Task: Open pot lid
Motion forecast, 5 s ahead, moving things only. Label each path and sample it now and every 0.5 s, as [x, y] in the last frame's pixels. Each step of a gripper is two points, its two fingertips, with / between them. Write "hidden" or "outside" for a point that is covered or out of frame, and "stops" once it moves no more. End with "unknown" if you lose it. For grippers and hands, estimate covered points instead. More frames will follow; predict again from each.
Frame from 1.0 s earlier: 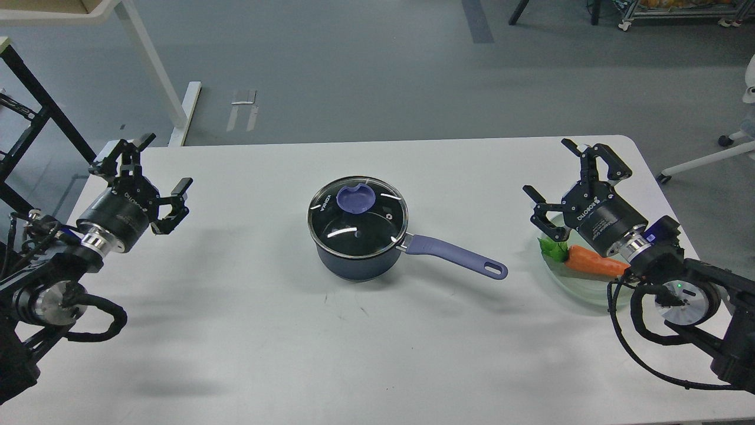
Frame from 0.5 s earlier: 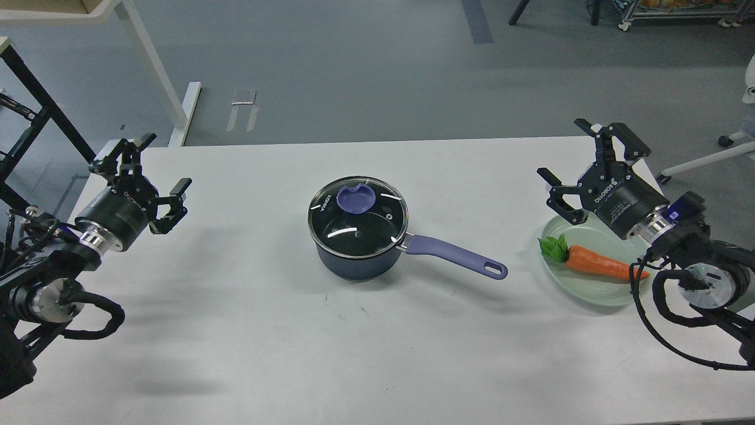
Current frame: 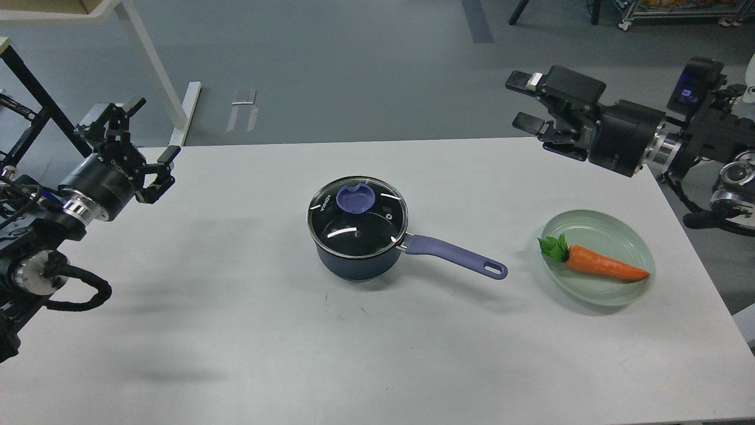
glass lid with purple knob: [357, 216] [357, 216] [357, 216] [357, 216] [356, 220] [355, 220] [355, 221] [354, 222] [347, 217] [287, 184] [185, 232]
robot's left gripper: [139, 98]/[172, 142] [192, 94]/[213, 139] [210, 78]/[231, 124] [218, 78]/[238, 124] [261, 104]/[260, 139] [358, 171]/[329, 147] [372, 211]/[346, 176] [368, 214]/[351, 191] [363, 206]/[356, 197] [276, 167]/[267, 158] [190, 224]/[179, 215]
robot's right gripper: [496, 95]/[508, 125] [460, 267]/[481, 232] [443, 281]/[456, 250] [448, 266]/[455, 249] [448, 263]/[453, 252] [447, 267]/[452, 256] [446, 269]/[451, 258] stops

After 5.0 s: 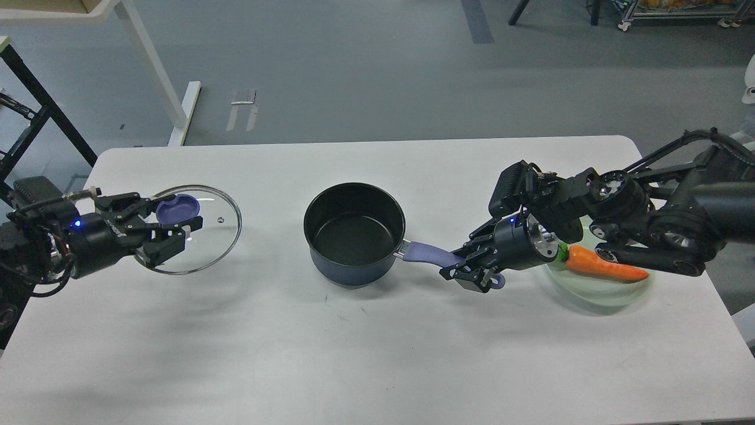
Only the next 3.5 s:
glass lid with purple knob: [186, 229] [174, 264] [175, 277] stops
robot's left gripper: [192, 220]/[181, 211] [185, 255]/[170, 244] [186, 270]/[164, 254] [187, 277]/[153, 253] [181, 213]/[144, 195] [182, 148]/[145, 140] [117, 43]/[136, 94] [150, 109]/[183, 153]
robot's right gripper: [445, 273]/[451, 261] [444, 273]/[449, 261] [444, 273]/[449, 261] [443, 274]/[449, 261] [441, 282]/[454, 253] [438, 235]/[461, 202] [530, 39]/[534, 81] [550, 100]/[519, 145]

